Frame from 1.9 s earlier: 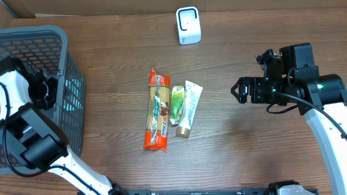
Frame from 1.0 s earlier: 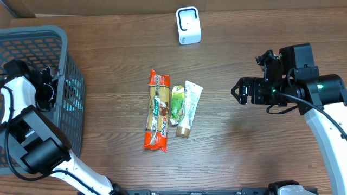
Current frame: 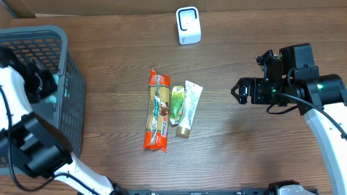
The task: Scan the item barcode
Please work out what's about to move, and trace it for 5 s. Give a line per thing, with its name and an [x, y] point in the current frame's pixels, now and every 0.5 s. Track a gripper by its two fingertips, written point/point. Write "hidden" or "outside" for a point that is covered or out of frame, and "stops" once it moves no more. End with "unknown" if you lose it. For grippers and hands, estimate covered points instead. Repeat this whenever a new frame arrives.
teal packet: [56, 89] [63, 58] [133, 81] [140, 102] [135, 111] [133, 114] stops
white tube with gold cap: [189, 109] [189, 109] [189, 109] [189, 109] [189, 109] [189, 109] [189, 109] [189, 109] [190, 109] [213, 108] [223, 107]
robot's left gripper: [54, 89]/[54, 89] [47, 55]/[47, 55] [139, 83]/[139, 83] [138, 109]/[138, 108] [131, 111]/[145, 107] [126, 88]/[144, 84] [115, 90]/[145, 85] [118, 91]/[147, 85] [122, 92]/[149, 86] [125, 94]/[151, 88] [125, 95]/[152, 89]
robot's right gripper: [235, 93]/[261, 93] [235, 94]/[261, 93] [235, 94]/[261, 94] [235, 94]/[261, 94] [235, 94]/[261, 94] [222, 96]/[244, 98] [191, 103]/[210, 104] [185, 111]/[199, 113] [191, 112]/[193, 112] [217, 112]/[218, 113] [217, 108]/[236, 110]

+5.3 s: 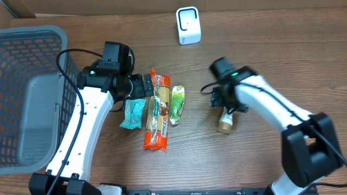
white tube with gold cap: [229, 106] [229, 105] [230, 105] [233, 106] [236, 108] [235, 111] [235, 113] [231, 114] [231, 111] stops
robot's right gripper: [218, 105]/[238, 107] [237, 91]/[254, 99] [229, 102]/[241, 108] [232, 102]/[232, 102] [244, 108]/[246, 108] [231, 106]/[251, 115] [247, 121]/[264, 127] [219, 121]/[234, 125] [215, 98]/[233, 99] [225, 112]/[243, 103] [232, 117]/[239, 114]

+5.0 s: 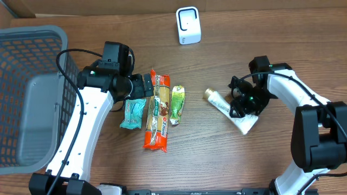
white tube with gold cap: [231, 111] [232, 105] [232, 104] [231, 100] [231, 81] [224, 52] [216, 22] [209, 11] [201, 18] [202, 19] [214, 19]
robot's right gripper: [232, 117]/[240, 113] [227, 110]/[237, 111] [221, 117]/[235, 122] [227, 118]/[228, 118] [228, 102]/[228, 102] [231, 88]/[231, 88] [227, 39]/[228, 39] [222, 22]/[223, 22] [214, 26]/[215, 26] [216, 26]/[217, 26] [215, 40]/[215, 39]

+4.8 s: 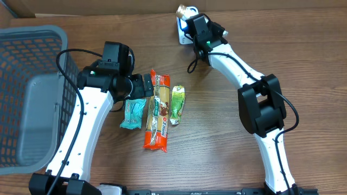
white tube with gold cap: [202, 22] [239, 13] [280, 70] [287, 93] [291, 99] stops
green pouch: [177, 105] [177, 105] [177, 105] [177, 105] [177, 105] [177, 105] [178, 105] [186, 105] [190, 105] [191, 103] [193, 102]
robot's right gripper: [216, 31]/[216, 30] [242, 33]/[243, 33] [270, 77]/[271, 78] [268, 90]/[276, 103] [230, 82]/[246, 92] [178, 102]/[196, 106] [172, 109]/[189, 112] [188, 109]/[202, 111] [180, 107]/[197, 106] [184, 112]/[195, 113] [189, 112]/[189, 112]

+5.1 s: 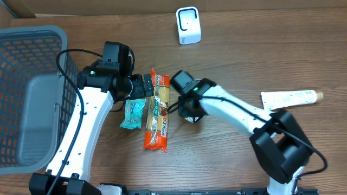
green pouch: [194, 102] [205, 99] [214, 97] [215, 97] [206, 100] [206, 101] [209, 96] [219, 78] [219, 78] [219, 79] [220, 84]
robot's right gripper: [191, 110]/[191, 110] [201, 101]/[201, 101] [223, 103]/[223, 103] [220, 105]/[220, 105] [202, 109]/[211, 109] [185, 116]/[193, 115] [206, 113]/[215, 113] [230, 74]/[239, 78] [211, 81]/[223, 93] [213, 87]/[219, 93] [218, 98]/[218, 98]

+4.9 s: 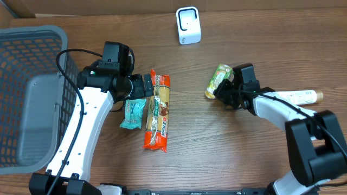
green pouch: [219, 81] [226, 95] [216, 103] [212, 101] [210, 101] [210, 101] [208, 97] [205, 79] [211, 64] [210, 52] [202, 31]
robot's right gripper: [215, 94]/[215, 94] [230, 101]/[230, 101] [213, 114]/[219, 111] [198, 109]/[215, 107] [212, 99]/[233, 95] [207, 112]/[224, 105] [207, 116]/[209, 115] [208, 89]/[209, 89] [215, 78]/[215, 78] [214, 68]/[215, 68] [207, 24]/[208, 23]

